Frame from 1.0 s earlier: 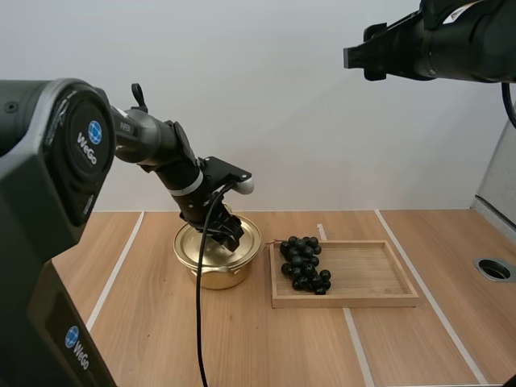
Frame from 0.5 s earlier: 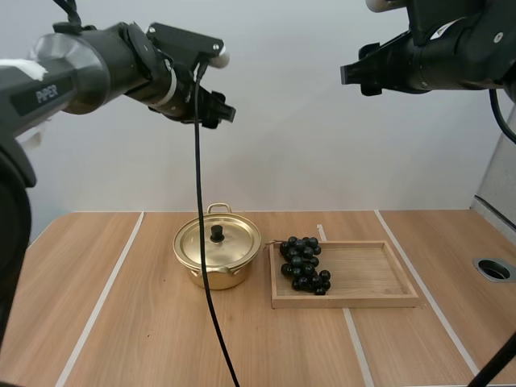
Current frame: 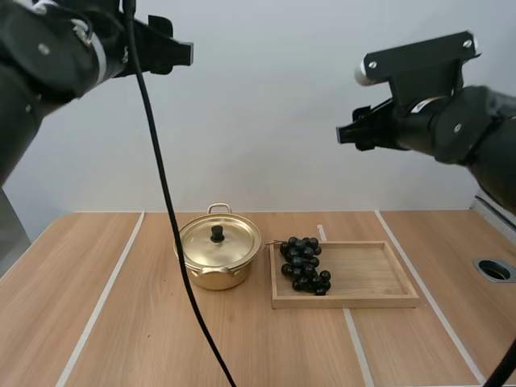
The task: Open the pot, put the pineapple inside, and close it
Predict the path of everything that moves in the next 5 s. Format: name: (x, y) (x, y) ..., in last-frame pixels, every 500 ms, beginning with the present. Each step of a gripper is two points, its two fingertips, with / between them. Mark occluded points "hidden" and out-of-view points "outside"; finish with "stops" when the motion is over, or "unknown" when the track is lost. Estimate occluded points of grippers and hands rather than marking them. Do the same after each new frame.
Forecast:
robot's left gripper: (106, 21)/(166, 32) (92, 85)/(161, 97) (97, 159)/(168, 173) (117, 201)/(174, 225) (126, 240)/(177, 258) (156, 274)/(156, 274) (155, 279)/(155, 279) (144, 277)/(145, 277) stops
robot's right gripper: (359, 124)/(408, 115) (357, 150)/(405, 144) (361, 185)/(412, 178) (370, 224)/(370, 224) (378, 235)/(381, 234) (366, 281)/(366, 281) (362, 287)/(362, 287) (339, 281)/(339, 281) (346, 278)/(346, 278) (360, 276)/(360, 276) (364, 287)/(364, 287)

